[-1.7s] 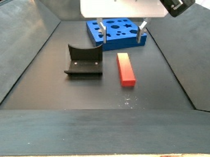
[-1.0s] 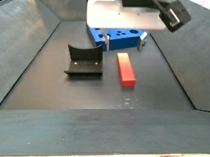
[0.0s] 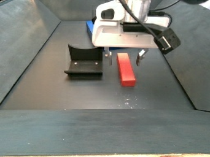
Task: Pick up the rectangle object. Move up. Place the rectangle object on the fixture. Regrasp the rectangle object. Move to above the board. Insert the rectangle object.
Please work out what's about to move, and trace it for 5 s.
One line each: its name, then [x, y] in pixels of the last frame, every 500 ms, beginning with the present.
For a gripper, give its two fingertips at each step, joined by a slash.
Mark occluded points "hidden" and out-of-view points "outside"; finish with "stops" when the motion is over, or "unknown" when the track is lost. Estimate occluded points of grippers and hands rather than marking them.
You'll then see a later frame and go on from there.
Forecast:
red rectangular block: [126, 69] [126, 69] [125, 69] [125, 67] [126, 68] [127, 59] [127, 50] [128, 41] [123, 32] [118, 22] [107, 21]
gripper: [112, 64]/[135, 65] [113, 69]/[136, 69] [119, 70]/[129, 70] [119, 68]/[129, 68] [119, 68]/[130, 68] [119, 60]/[130, 60] [119, 51]/[131, 51] [120, 40]/[132, 41] [122, 26]/[135, 26] [111, 21]/[122, 22] [99, 21]/[110, 22]

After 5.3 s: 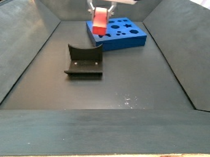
red rectangular block: [100, 21] [88, 17] [84, 15] [84, 14] [85, 17] [87, 31] [87, 44] [85, 50] stops
gripper: [93, 21]/[103, 23] [81, 17]/[93, 19] [77, 15]/[90, 16] [78, 14]/[91, 15] [78, 14]/[91, 14] [82, 31]/[93, 30] [81, 48]/[91, 48] [75, 52]/[94, 51] [71, 42]/[95, 42] [67, 25]/[94, 25] [65, 4]/[92, 3]

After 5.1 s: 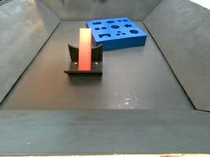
red rectangular block: [85, 50] [85, 50] [85, 50] [85, 50] [85, 50] [85, 50] [85, 50] [85, 50] [84, 47] [83, 39] [81, 30]
gripper: outside outside outside outside outside outside [69, 2]/outside [72, 23]/[97, 22] [74, 39]/[97, 37] [80, 43]/[91, 42] [77, 27]/[88, 27]

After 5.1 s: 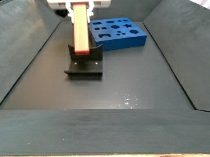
red rectangular block: [81, 29] [78, 15] [75, 2] hidden hidden hidden hidden hidden hidden [101, 1] [99, 2]
gripper: [76, 23]/[88, 23] [72, 3]/[85, 3] outside outside outside outside outside outside outside outside outside

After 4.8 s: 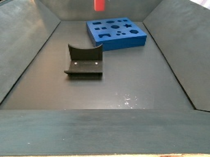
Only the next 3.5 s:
red rectangular block: [99, 1] [98, 3] [97, 6] [97, 8] [97, 8] [97, 9] [96, 9] [98, 11]
gripper: outside outside outside outside outside outside outside [94, 4]/[101, 4]

